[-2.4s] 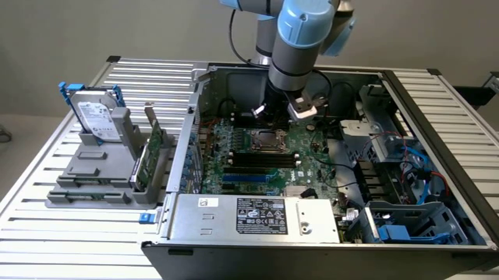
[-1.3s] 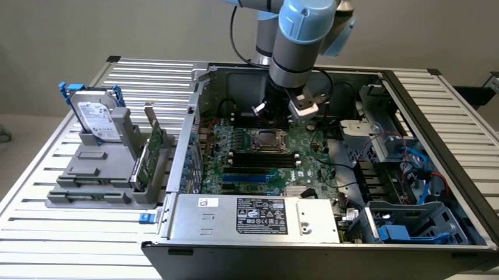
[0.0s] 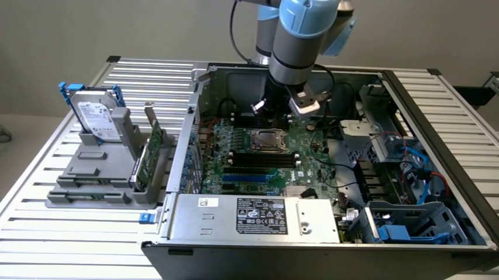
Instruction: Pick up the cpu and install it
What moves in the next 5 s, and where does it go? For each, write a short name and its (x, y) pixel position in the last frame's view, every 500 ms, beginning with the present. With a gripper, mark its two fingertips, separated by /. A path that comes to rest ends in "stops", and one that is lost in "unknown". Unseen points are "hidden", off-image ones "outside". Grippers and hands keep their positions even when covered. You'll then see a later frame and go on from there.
gripper: (273, 123)/(273, 123) (273, 122)/(273, 122) (273, 119)/(273, 119) (273, 117)/(274, 117) (274, 119)/(274, 118) (273, 120)/(274, 120) (273, 124)/(273, 124) (272, 127)/(272, 127) (269, 131)/(270, 131) (265, 133)/(266, 133) (262, 134)/(262, 134)

